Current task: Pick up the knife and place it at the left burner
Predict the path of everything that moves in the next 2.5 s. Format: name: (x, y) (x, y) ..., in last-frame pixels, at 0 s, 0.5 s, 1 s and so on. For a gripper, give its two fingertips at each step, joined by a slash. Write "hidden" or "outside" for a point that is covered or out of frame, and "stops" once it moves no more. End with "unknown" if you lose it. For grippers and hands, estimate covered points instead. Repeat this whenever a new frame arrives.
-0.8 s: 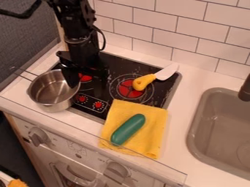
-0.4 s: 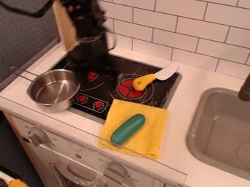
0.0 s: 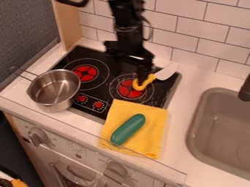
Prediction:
yellow-handled toy knife: (155, 77) (152, 76) (138, 70) (125, 64) (99, 56) (86, 55)
black robot gripper: (114, 75)/(140, 85) (125, 85)/(146, 93) (116, 78)/(134, 85) (107, 71)/(121, 76) (81, 63)/(95, 67) (68, 61)/(84, 64)

